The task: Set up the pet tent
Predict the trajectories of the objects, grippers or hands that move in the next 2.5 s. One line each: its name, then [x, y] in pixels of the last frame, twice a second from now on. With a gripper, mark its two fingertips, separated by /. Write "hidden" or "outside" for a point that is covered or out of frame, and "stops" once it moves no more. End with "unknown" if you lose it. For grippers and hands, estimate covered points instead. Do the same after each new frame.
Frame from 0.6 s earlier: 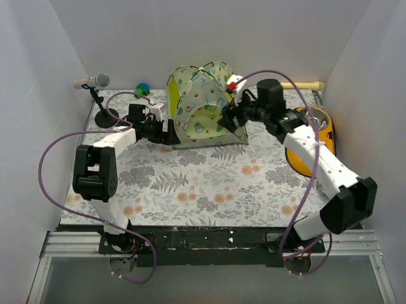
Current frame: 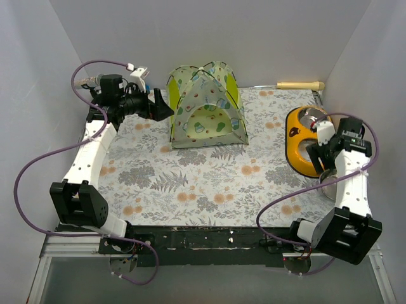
stainless steel pet bowl: [332, 186] hidden hidden hidden [312, 151] [312, 150]
robot's left gripper: [158, 107]/[174, 112] [164, 120]/[178, 122] [166, 120]/[179, 121] [165, 121]/[179, 122] [163, 120]/[178, 122] [153, 111]/[172, 110]
robot's right gripper: [316, 169]/[335, 162] [319, 196]/[330, 191] [313, 167]/[313, 167] [306, 157]/[306, 157] [299, 157]/[312, 147] [279, 125]/[296, 115]

